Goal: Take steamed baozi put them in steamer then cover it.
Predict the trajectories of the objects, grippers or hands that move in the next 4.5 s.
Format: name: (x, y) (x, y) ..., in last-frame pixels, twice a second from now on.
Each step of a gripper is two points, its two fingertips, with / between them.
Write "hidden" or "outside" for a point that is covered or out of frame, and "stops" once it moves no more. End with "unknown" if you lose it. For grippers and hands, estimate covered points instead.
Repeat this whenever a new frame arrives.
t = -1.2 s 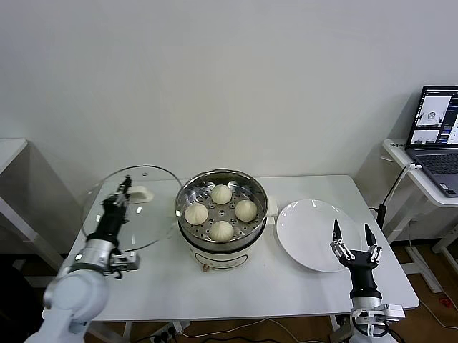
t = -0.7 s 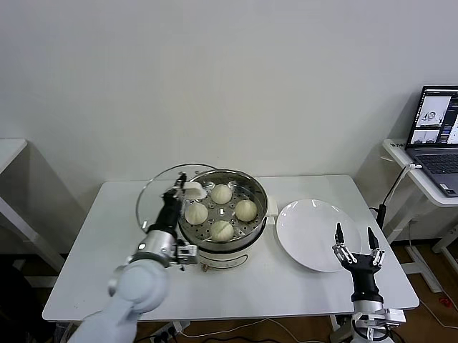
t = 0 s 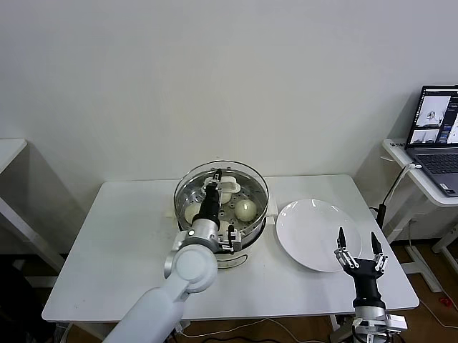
robot's left gripper: (219, 170)/(219, 173) (223, 172)/(223, 175) (220, 174)/(220, 177) (219, 177)/(219, 180) (219, 179)/(220, 182) (219, 178)/(220, 191) (198, 182)/(207, 204) (132, 194)/(164, 208) (95, 216)/(132, 222) (87, 222)/(125, 226)
robot's right gripper: (375, 235)/(345, 230) (376, 235)/(345, 230) (375, 233)/(344, 229) (372, 232)/(341, 228) (370, 232)/(339, 228) (369, 232)/(339, 228) (369, 230)/(339, 226) (366, 225)/(335, 222) stops

